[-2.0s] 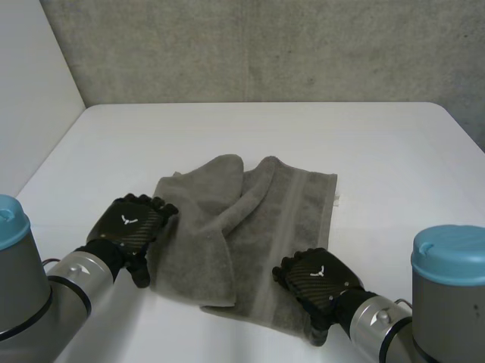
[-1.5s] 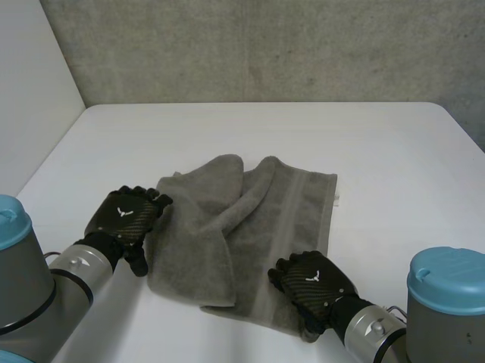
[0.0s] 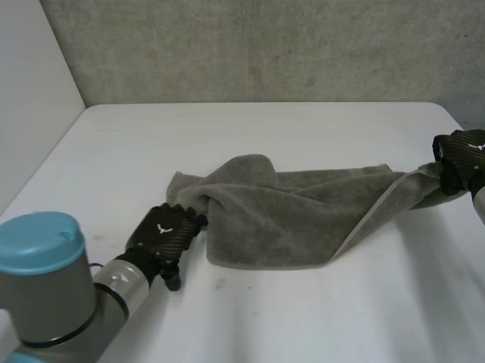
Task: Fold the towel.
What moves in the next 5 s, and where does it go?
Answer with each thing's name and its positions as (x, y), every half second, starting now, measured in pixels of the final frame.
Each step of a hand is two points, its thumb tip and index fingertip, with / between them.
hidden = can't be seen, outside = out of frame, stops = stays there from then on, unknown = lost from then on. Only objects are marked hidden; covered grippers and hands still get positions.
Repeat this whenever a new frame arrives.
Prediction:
gray towel: (296, 209) (302, 209) (301, 195) (294, 164) (272, 134) (237, 132) (231, 171) (234, 196) (238, 192) (247, 200) (251, 213)
left hand: (174, 287)/(205, 223) (208, 258)/(230, 222) (202, 205)/(215, 187) (124, 119)/(137, 102) (113, 60)/(125, 51) (117, 120)/(131, 107) (137, 209)/(155, 184) (143, 262)/(161, 233) (123, 262)/(137, 238) (84, 254)/(101, 233) (70, 235)/(88, 217)
right hand: (448, 190)/(438, 160) (442, 198)/(431, 169) (447, 181)/(435, 152) (475, 121)/(459, 93) (425, 36)/(411, 25) (372, 114)/(355, 101) (382, 175)/(364, 156) (406, 199)/(390, 175) (419, 191)/(405, 168) (434, 215)/(412, 189) (451, 226)/(419, 200)

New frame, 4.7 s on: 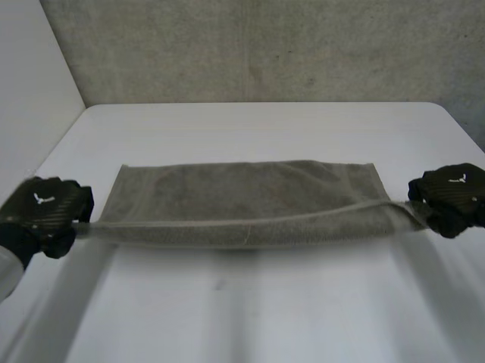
gray towel: (252, 206) (250, 218) (253, 211) (255, 206) (255, 209) (259, 211) (269, 215) (271, 219) (243, 222) (253, 225) (250, 227)
left hand: (63, 248)/(82, 228) (74, 226)/(92, 209) (110, 192)/(123, 175) (129, 179)/(143, 147) (132, 195)/(153, 136) (132, 213)/(154, 147) (130, 211)/(150, 143) (128, 209)/(146, 140) (125, 207)/(142, 136) (134, 211)/(151, 140) (139, 203)/(156, 128)
right hand: (443, 231)/(415, 204) (456, 223)/(422, 197) (415, 201)/(397, 180) (401, 175)/(389, 142) (407, 194)/(389, 143) (391, 235)/(370, 194) (354, 202)/(335, 168) (314, 183)/(293, 152) (264, 223)/(228, 181) (316, 253)/(290, 221) (263, 263)/(240, 236)

